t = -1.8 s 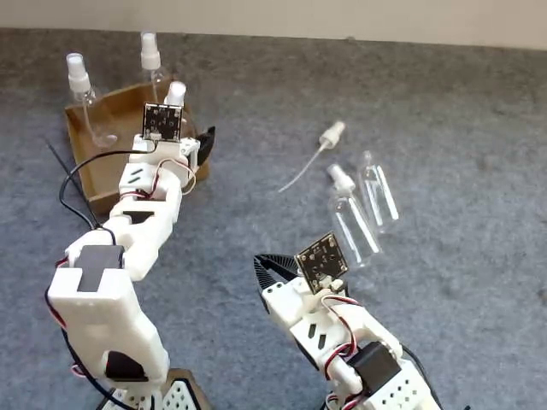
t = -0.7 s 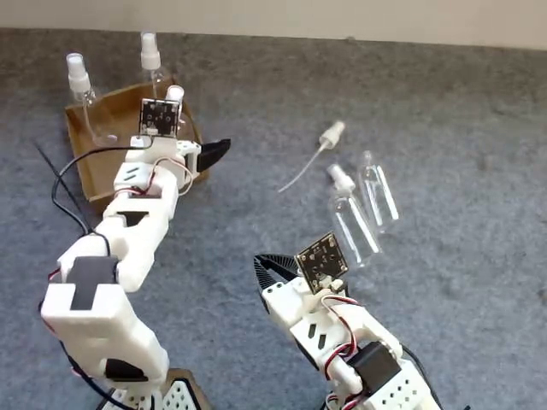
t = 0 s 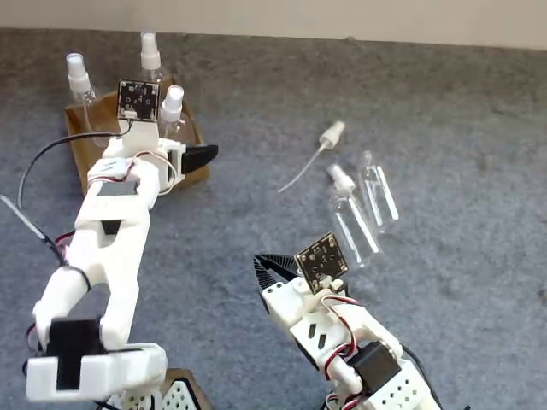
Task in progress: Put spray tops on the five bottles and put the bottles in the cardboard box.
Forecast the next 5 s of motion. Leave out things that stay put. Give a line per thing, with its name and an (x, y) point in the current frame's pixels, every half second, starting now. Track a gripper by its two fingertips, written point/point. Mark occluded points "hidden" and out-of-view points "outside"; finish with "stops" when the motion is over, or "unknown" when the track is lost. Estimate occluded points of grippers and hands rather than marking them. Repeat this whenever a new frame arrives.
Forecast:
left gripper: (141, 122)/(218, 148) (128, 155)/(216, 189) (114, 197)/(213, 235) (112, 228)/(187, 250) (163, 253)/(199, 265) (211, 255)/(232, 261) (243, 249)/(261, 258) (281, 226)/(298, 235) (307, 212)/(334, 217) (329, 202)/(369, 202) (329, 204)/(387, 195)
right gripper: (254, 257)/(258, 255) (254, 257)/(258, 255) (258, 269)/(263, 266) (311, 272)/(316, 269) (365, 306)/(371, 304) (398, 326)/(402, 326) (418, 341)/(421, 343) (424, 346)/(428, 349) stops

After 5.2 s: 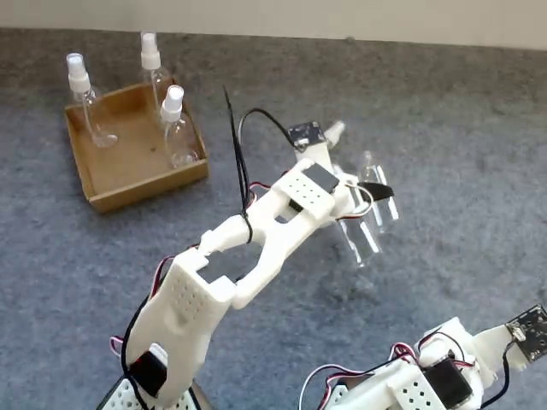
clear plastic bottle: (355, 227) (355, 227) (353, 229) (350, 230) (347, 232) (342, 234) (337, 236) (345, 234) (352, 236) (356, 239) (356, 239)
white spray top with tube: (347, 198) (347, 198) (346, 198) (344, 198) (339, 200) (331, 203) (323, 206) stops
left gripper: (329, 205)/(394, 192) (330, 203)/(391, 185) (331, 200)/(382, 185) (333, 197)/(373, 185) (331, 198)/(364, 188) (326, 201)/(356, 194) (321, 205)/(347, 200) (326, 207)/(355, 201) (332, 210)/(366, 204) (337, 214)/(378, 206) (337, 219)/(387, 205)

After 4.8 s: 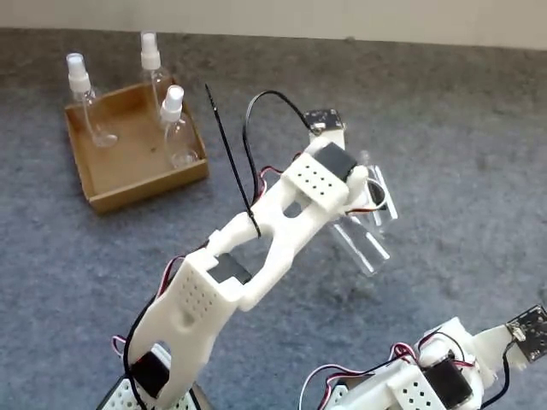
clear plastic bottle: (356, 239) (356, 239) (353, 241) (347, 246) (343, 250) (345, 249) (347, 248) (340, 232) (328, 207) (267, 215) (242, 237)
left gripper: (337, 214)/(385, 205) (338, 228)/(391, 205) (334, 229)/(363, 215) (331, 240)/(361, 226) (328, 247)/(361, 233) (330, 245)/(364, 234) (331, 243)/(368, 235) (326, 228)/(365, 229) (316, 205)/(358, 218) (252, 209)/(290, 232) (224, 233)/(257, 259)

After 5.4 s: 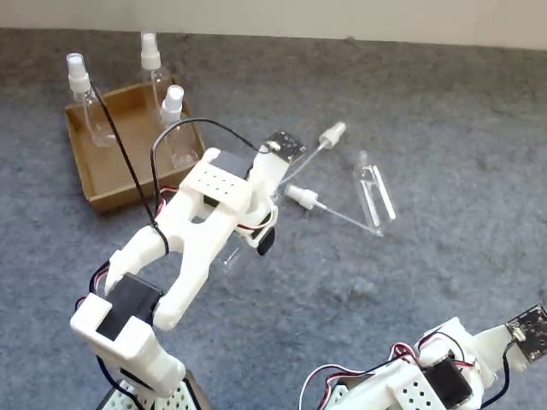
clear plastic bottle: (248, 234) (244, 240) (241, 244) (241, 244) (240, 244) (236, 243) (231, 239) (234, 240) (235, 241) (237, 242) (236, 236)
left gripper: (230, 228)/(262, 255) (228, 232)/(260, 261) (227, 236)/(258, 265) (227, 236)/(258, 265) (227, 235)/(257, 265) (223, 233)/(251, 264) (219, 227)/(239, 263) (224, 226)/(242, 263) (227, 226)/(246, 264) (230, 228)/(245, 267) (231, 223)/(245, 262)

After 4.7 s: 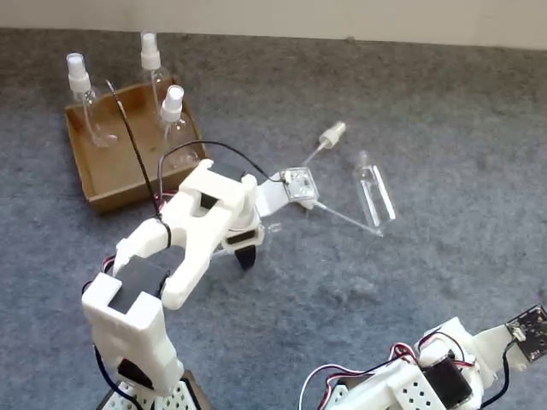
clear plastic bottle: (238, 243) (235, 231) (247, 230) (259, 228) (261, 230) (258, 234) (256, 236) (255, 231) (202, 208) (197, 205) (196, 204)
left gripper: (232, 230)/(246, 270) (230, 218)/(244, 257) (237, 214)/(266, 247) (244, 209)/(288, 237) (244, 210)/(297, 235) (242, 214)/(295, 240) (240, 220)/(293, 240) (236, 212)/(294, 228) (185, 196)/(241, 198) (179, 193)/(236, 193) (178, 192)/(235, 192)
right gripper: (425, 347)/(428, 349) (425, 347)/(428, 349) (409, 335)/(413, 336) (393, 323)/(398, 323) (405, 316)/(410, 317) (416, 272)/(421, 271) (412, 237)/(418, 235) (369, 231)/(376, 227) (311, 219)/(323, 209) (294, 206)/(313, 189) (293, 205)/(307, 190)

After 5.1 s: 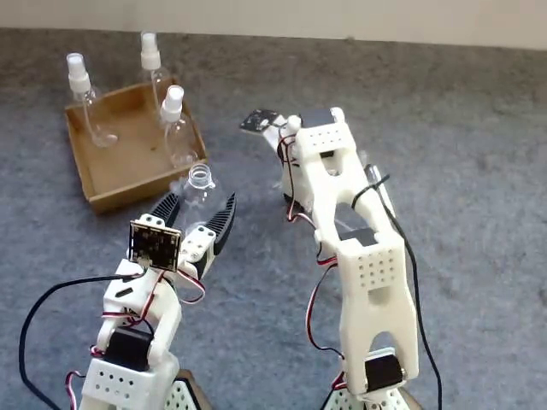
clear plastic bottle: (196, 204) (220, 217) (244, 230) (278, 257) (308, 286) (307, 286) (302, 284) (291, 270) stops
white spray top with tube: (322, 206) (339, 167) (356, 128) (379, 123) (387, 153) (363, 160) (364, 167) (356, 169) (334, 170) stops
left gripper: (178, 192)/(235, 192) (202, 201)/(260, 209) (227, 211)/(284, 226) (263, 232)/(319, 261) (294, 256)/(348, 298) (294, 257)/(348, 299) (289, 256)/(342, 295) (277, 243)/(332, 277) stops
right gripper: (294, 206)/(306, 191) (316, 164)/(334, 152) (337, 122)/(361, 112) (364, 106)/(397, 103) (373, 125)/(413, 130) (352, 135)/(391, 141) (354, 144)/(391, 148) (344, 147)/(382, 149) (321, 149)/(359, 147) (316, 147)/(353, 143) (315, 149)/(350, 143)

